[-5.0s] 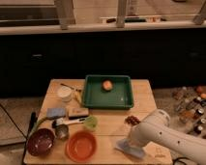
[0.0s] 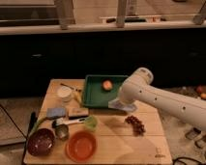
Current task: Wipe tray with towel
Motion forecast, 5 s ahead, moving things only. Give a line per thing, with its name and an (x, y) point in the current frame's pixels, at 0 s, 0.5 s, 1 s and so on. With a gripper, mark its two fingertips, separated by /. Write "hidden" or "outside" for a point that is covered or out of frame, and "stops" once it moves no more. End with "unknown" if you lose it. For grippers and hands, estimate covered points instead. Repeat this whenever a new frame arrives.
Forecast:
blue-gray towel: (123, 105) (123, 104) (122, 104) (122, 103) (122, 103) (121, 103) (121, 102) (120, 102) stops
robot's right gripper: (122, 102)/(121, 100) (120, 99)/(119, 97) (119, 98)/(118, 96) (119, 97)/(118, 95) (118, 97)/(117, 95) (118, 97)/(117, 95) (117, 98)/(116, 96) (118, 98)/(116, 96) (118, 98)/(117, 96) stops

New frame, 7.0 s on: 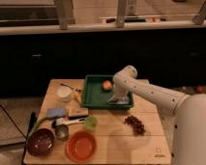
blue-gray towel: (119, 100) (117, 95) (107, 95) (113, 100) (117, 99) (114, 93) (108, 95) (116, 98) (119, 96) (119, 97) (119, 99)
robot's right gripper: (119, 98)/(117, 97) (115, 93)/(114, 91) (106, 93)/(104, 92) (112, 100)/(111, 99) (116, 98)/(115, 97) (113, 90)/(111, 89) (107, 94)/(105, 93) (115, 97)/(114, 96) (118, 92)/(116, 91) (108, 93)/(107, 92) (112, 98)/(111, 97)

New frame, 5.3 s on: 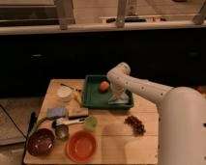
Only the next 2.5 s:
blue-gray towel: (119, 100) (119, 95) stops
robot's right gripper: (118, 98)/(117, 97) (118, 93)/(117, 92) stops

